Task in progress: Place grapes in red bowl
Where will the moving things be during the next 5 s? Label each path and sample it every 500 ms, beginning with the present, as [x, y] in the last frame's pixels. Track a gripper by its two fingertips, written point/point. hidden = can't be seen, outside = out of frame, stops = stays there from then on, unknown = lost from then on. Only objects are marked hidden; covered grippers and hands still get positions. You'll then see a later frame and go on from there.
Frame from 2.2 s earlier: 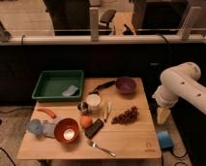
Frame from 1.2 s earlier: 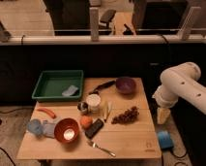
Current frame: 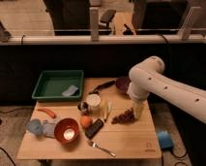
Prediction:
robot's right gripper: [136, 115]/[128, 93] [129, 112]/[121, 90] [124, 109]/[116, 89] [120, 107]/[114, 87] [117, 107]/[111, 88] [116, 107]/[110, 89] [115, 107]/[110, 90] [114, 108]/[108, 91] [113, 111]/[108, 94] [112, 112]/[108, 97] [110, 104]/[109, 99]

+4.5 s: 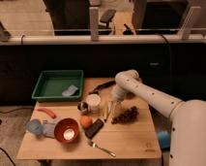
bunch of red grapes: [127, 116] [127, 116] [127, 116] [127, 116] [127, 116] [127, 116] [127, 116] [126, 116] [125, 116] [125, 111] [123, 106]
robot's right gripper: [112, 112]/[108, 97] [110, 104]/[109, 99] [108, 102]/[107, 96] [107, 102]/[105, 96] [114, 110]/[108, 94] [121, 115]/[114, 98] [128, 121]/[121, 104] [129, 121]/[124, 110] [126, 116]/[125, 114] [125, 110]/[125, 109] [124, 104]/[124, 103]

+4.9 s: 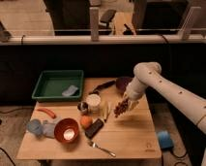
bunch of red grapes: [124, 106] [118, 105] [112, 104] [106, 103] [100, 102] [94, 101] [88, 100] [87, 100] [86, 101] stops
robot's right gripper: [124, 105]/[124, 103] [119, 102]/[119, 101] [113, 100]/[113, 99] [106, 98]/[105, 97] [100, 97]/[99, 96] [96, 96]/[95, 95] [92, 95]/[91, 94] [90, 95]/[89, 94] [87, 95]/[86, 94] [85, 94]/[85, 93] [86, 96]/[81, 90]

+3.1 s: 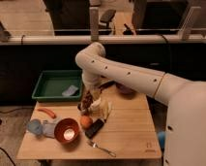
bunch of red grapes: [87, 100] [87, 100] [86, 101] [86, 101] [85, 101] [85, 102] [84, 102] [84, 102] stops
robot's right gripper: [91, 95]/[90, 94] [89, 95]/[88, 94] [87, 94]/[86, 93] [85, 94]/[84, 93] [86, 96]/[80, 89] [87, 99]/[77, 86] [87, 100]/[75, 85] [87, 100]/[74, 84] [85, 99]/[72, 84] [84, 100]/[70, 85] [85, 102]/[73, 85]

